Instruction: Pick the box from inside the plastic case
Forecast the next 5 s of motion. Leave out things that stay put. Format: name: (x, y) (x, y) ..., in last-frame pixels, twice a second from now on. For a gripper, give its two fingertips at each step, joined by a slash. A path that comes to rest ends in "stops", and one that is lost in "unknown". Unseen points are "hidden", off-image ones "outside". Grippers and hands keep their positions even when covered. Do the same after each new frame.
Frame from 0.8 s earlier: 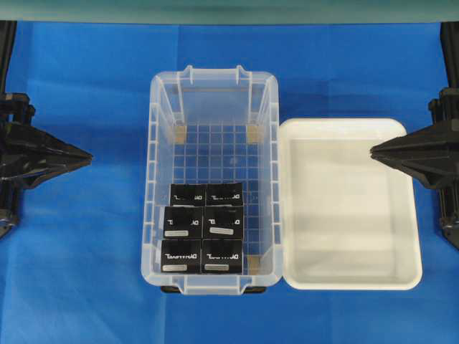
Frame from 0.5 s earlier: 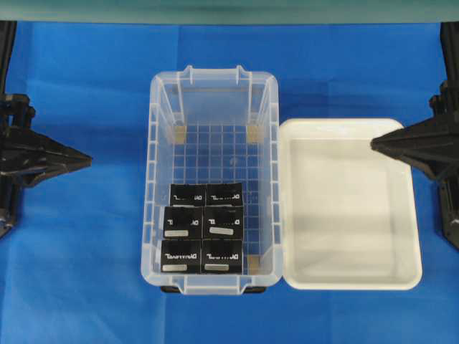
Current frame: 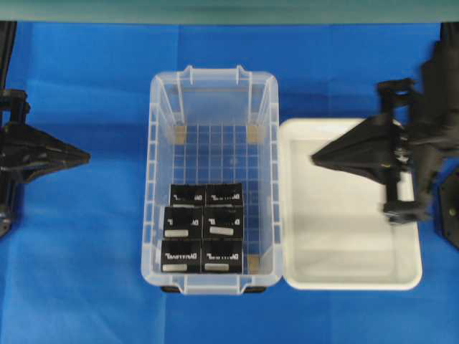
black Dynamixel box: (223, 223) (223, 223) (223, 223) (223, 223) (223, 223) (223, 221) (223, 216) (222, 208) (220, 206) (223, 145) (300, 112)
robot's left gripper: (73, 145)/(73, 145) (66, 134)/(66, 134) (66, 136)/(66, 136) (67, 137)/(67, 137) (65, 136)/(65, 136) (62, 137)/(62, 137) stops
robot's right gripper: (319, 164)/(319, 164) (243, 188)/(243, 187) (237, 218)/(236, 191) (225, 236)/(223, 182) (218, 243)/(216, 192) (221, 248)/(220, 197) (220, 241)/(217, 191) (224, 240)/(222, 192) (221, 227)/(218, 196) (223, 170)/(222, 135) (301, 133)/(301, 96)

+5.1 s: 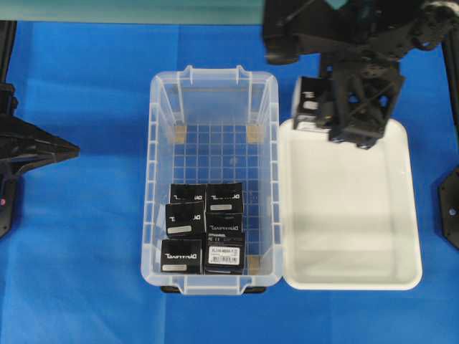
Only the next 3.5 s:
black Dynamixel box: (316, 105) (333, 118) (318, 135) (312, 140) (309, 144) stops
robot's right gripper: (317, 127)/(318, 91) (339, 135)/(339, 102) (321, 151)/(318, 122) (312, 158)/(309, 131) (311, 163)/(308, 136) (308, 161)/(308, 135) (308, 168)/(309, 129) (321, 144)/(323, 97)

